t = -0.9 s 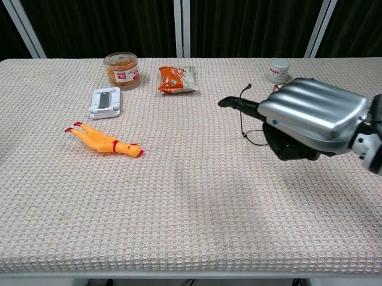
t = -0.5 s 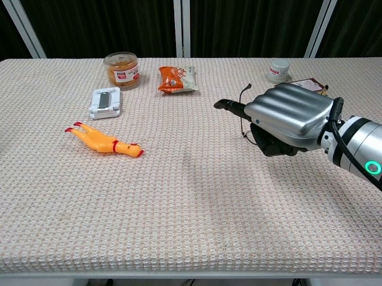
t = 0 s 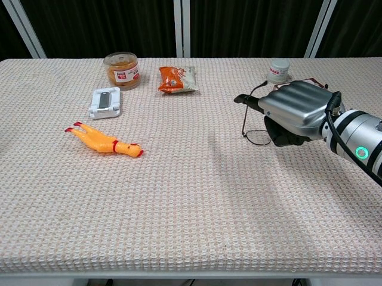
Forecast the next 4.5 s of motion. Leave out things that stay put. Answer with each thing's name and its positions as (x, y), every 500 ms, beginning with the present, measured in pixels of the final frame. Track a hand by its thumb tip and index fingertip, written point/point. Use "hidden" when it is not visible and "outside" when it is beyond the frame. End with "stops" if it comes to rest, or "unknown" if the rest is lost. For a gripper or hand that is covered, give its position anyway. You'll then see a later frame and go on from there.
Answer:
black-framed eyeglasses: (281, 125) (282, 130) (282, 130) (282, 130) (282, 130) (278, 131) (277, 135) stops
silver and black robot hand: (267, 120)/(235, 100) (300, 132)/(270, 114) (283, 124)/(247, 102) (357, 57)/(318, 16) (352, 107)/(322, 82) (309, 127)/(280, 105) (289, 139)/(262, 119) (298, 140)/(267, 117) (302, 147)/(271, 124) (316, 127)/(282, 102)

